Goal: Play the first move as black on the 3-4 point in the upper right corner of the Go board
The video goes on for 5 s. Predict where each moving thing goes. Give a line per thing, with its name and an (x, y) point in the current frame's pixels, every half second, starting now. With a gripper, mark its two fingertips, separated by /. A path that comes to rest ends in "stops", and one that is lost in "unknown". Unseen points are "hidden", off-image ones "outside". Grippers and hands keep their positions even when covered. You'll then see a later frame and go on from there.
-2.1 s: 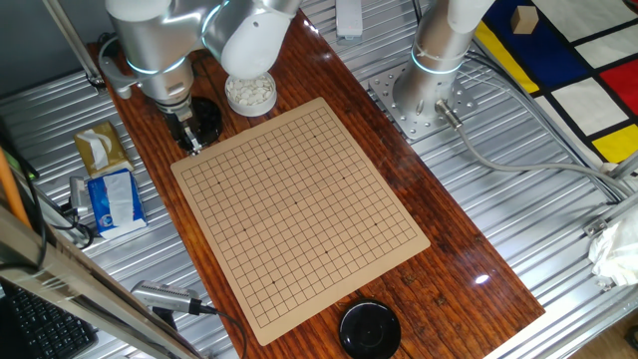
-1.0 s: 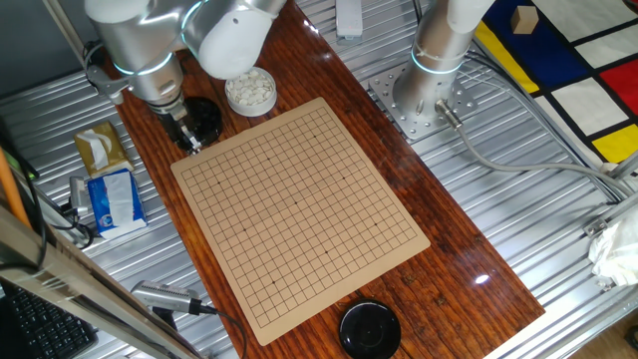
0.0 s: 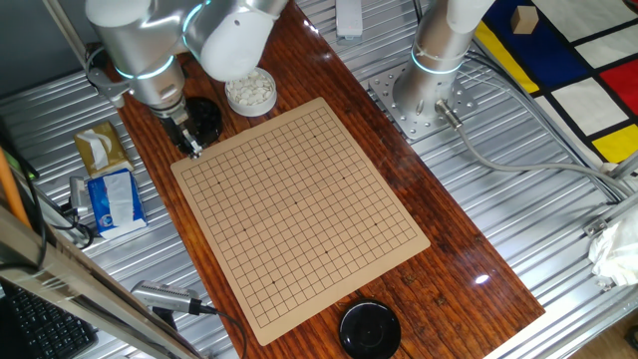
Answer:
black Go stone: (194, 157) (200, 162) (206, 167) (205, 169) (204, 171) (205, 173) (205, 175) (206, 176) (207, 179) (210, 183) (212, 185)
gripper: (195, 158)/(194, 157) (199, 163)/(198, 162) (202, 169)/(201, 168) (202, 171)/(201, 170) (201, 174)/(201, 172) (201, 175)/(200, 174) (200, 176)/(199, 175) (200, 177)/(199, 176) (202, 181)/(201, 180) (205, 184)/(204, 183) (207, 186)/(206, 185)

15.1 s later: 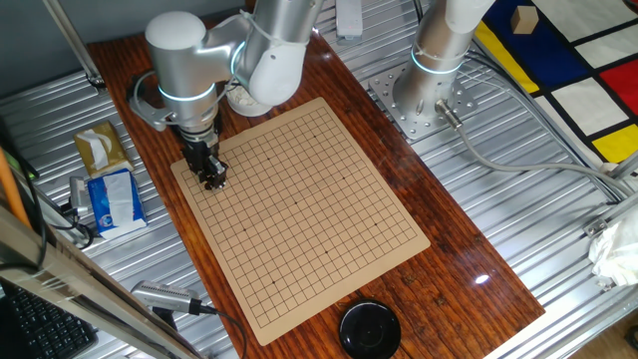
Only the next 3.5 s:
gripper: (215, 190)/(204, 181) (213, 188)/(202, 179) (208, 183)/(199, 175) (201, 175)/(201, 175) (199, 171)/(199, 171) (199, 167)/(199, 167) (199, 160)/(199, 160) (201, 156)/(201, 156)

